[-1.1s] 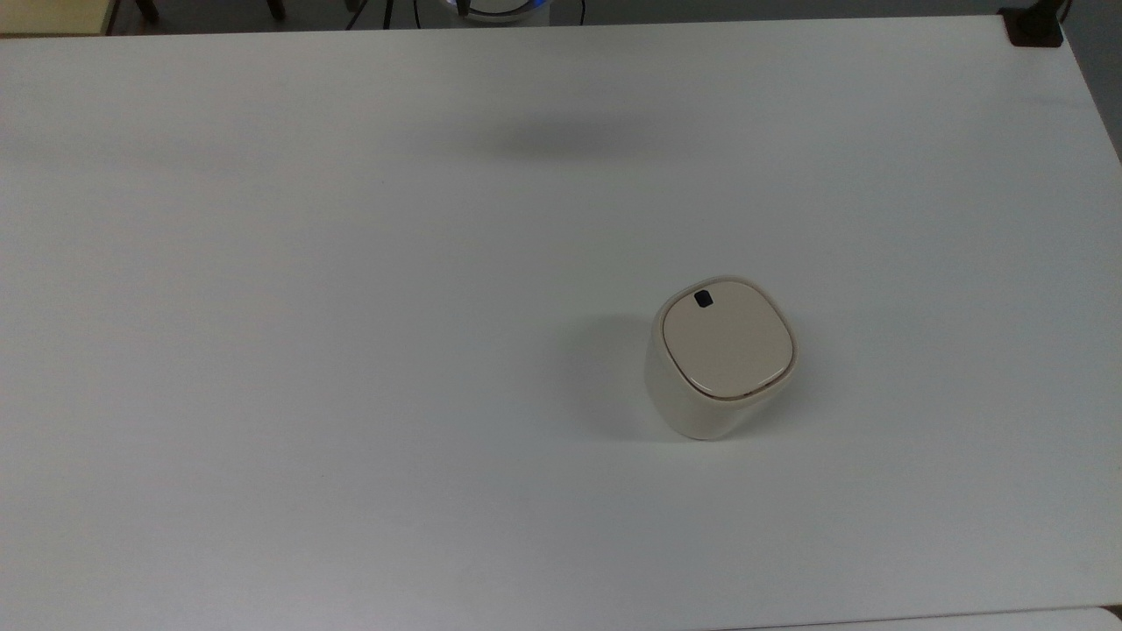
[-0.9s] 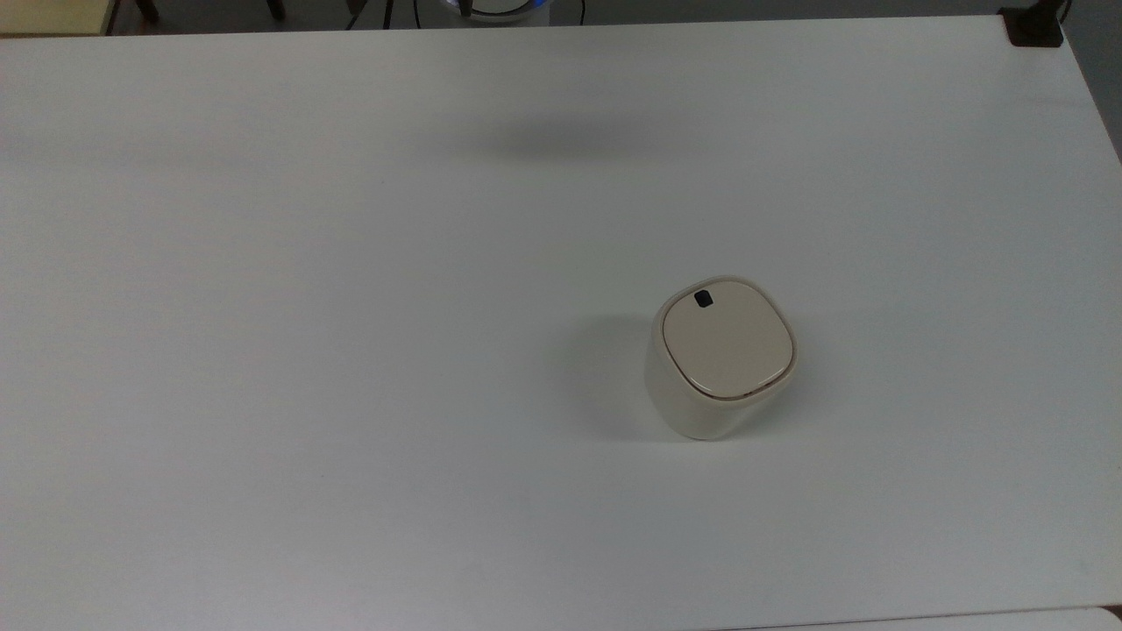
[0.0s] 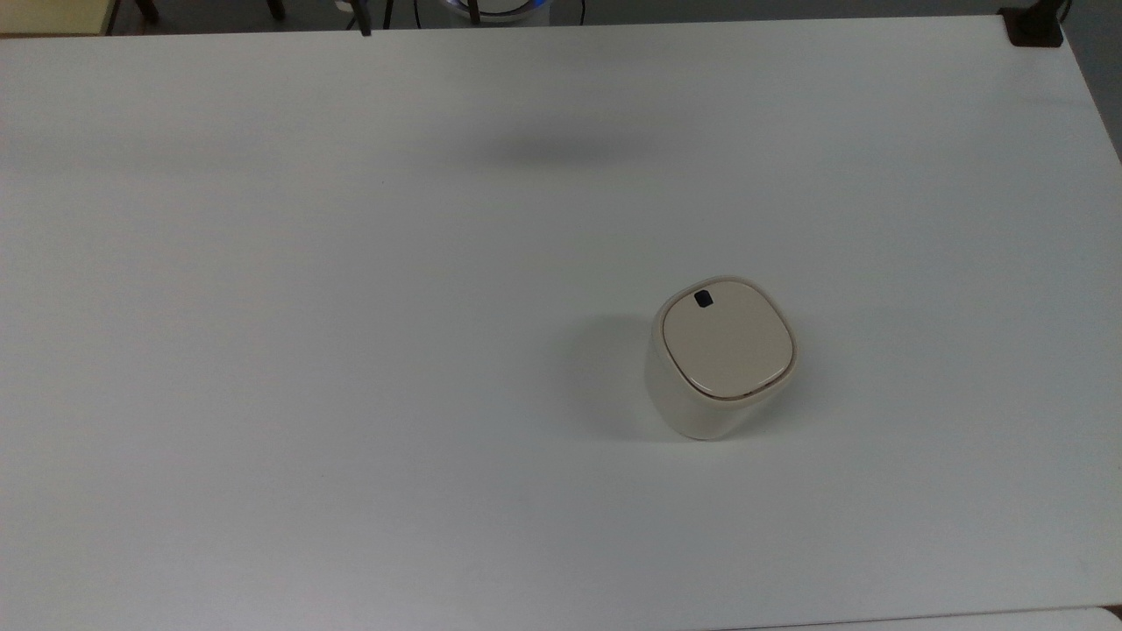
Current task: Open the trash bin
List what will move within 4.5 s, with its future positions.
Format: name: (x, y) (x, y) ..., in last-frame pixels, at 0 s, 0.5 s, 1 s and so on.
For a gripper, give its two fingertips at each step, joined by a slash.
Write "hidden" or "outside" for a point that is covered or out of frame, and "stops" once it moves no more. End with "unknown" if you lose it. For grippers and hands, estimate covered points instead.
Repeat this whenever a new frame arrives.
beige trash bin lid: (728, 338) (728, 338) (728, 338) (728, 338) (728, 339) (728, 342) (758, 348) (764, 356) stops
gripper: (364, 41)/(465, 29) (479, 106)/(490, 105) (607, 213)/(608, 213) (690, 279)/(691, 280) (703, 308)/(704, 308) (706, 310)/(707, 310) (657, 258)/(662, 259) (570, 150)/(644, 174) (449, 31)/(543, 57) (388, 19)/(490, 20)

